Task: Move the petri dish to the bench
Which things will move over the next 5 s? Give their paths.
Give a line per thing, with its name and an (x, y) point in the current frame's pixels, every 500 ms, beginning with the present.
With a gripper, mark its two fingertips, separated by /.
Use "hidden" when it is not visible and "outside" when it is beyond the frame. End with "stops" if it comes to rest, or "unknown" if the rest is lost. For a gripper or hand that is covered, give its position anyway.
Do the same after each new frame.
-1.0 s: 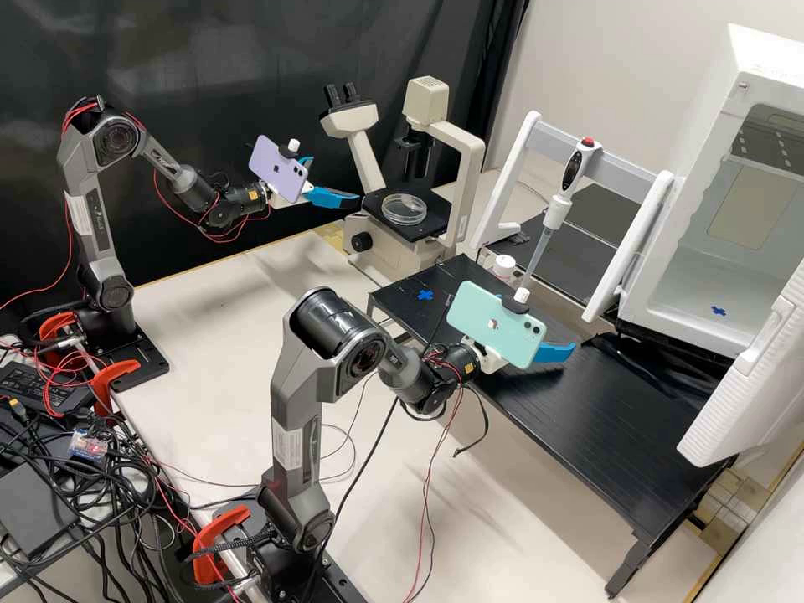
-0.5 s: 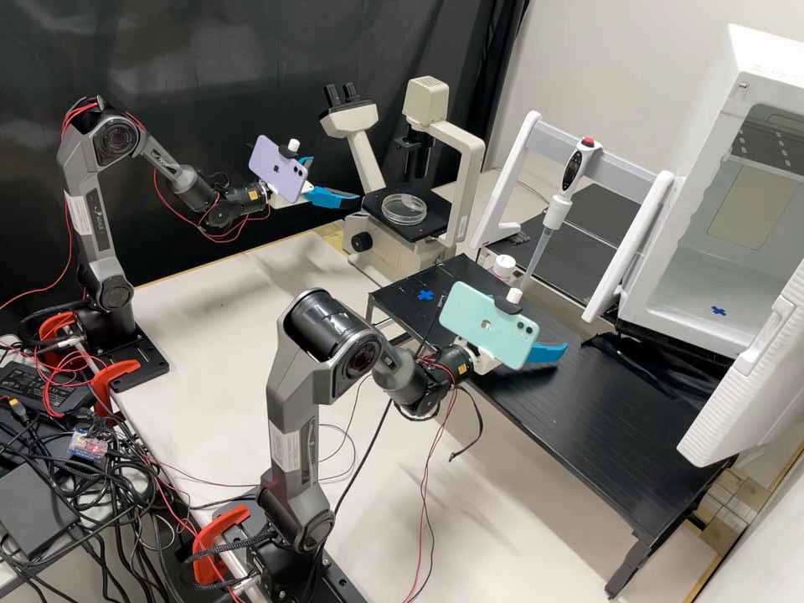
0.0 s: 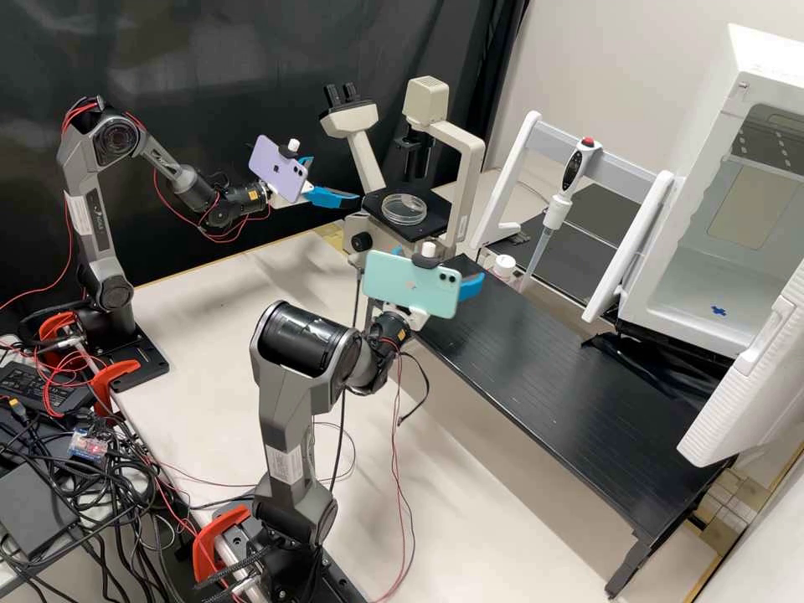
robot's right gripper: (485, 279)/(404, 251) (439, 219)/(358, 210) (432, 191)/(355, 189) (449, 198)/(375, 189) (448, 203)/(375, 193) (440, 215)/(369, 200) (433, 223)/(361, 206) (415, 194)/(338, 178) (436, 198)/(364, 179) (443, 220)/(374, 199) (427, 214)/(395, 203)

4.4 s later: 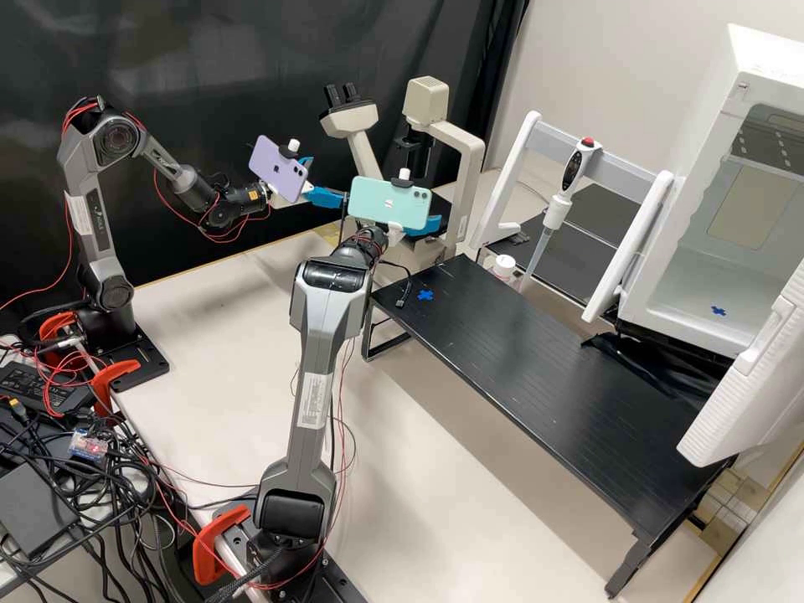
clear petri dish: hidden hidden hidden (412, 211) (421, 212) (420, 214) (401, 215) (413, 234) (433, 271) (434, 288) (424, 290)
robot's right gripper: (442, 219)/(373, 198) (427, 213)/(395, 202) (426, 215)/(393, 204) (428, 220)/(396, 208) (432, 223)/(401, 210) (429, 227)/(397, 213) (416, 224)/(382, 211) (430, 237)/(394, 226) (451, 286)/(413, 271) (453, 302)/(415, 285) (438, 303)/(401, 288)

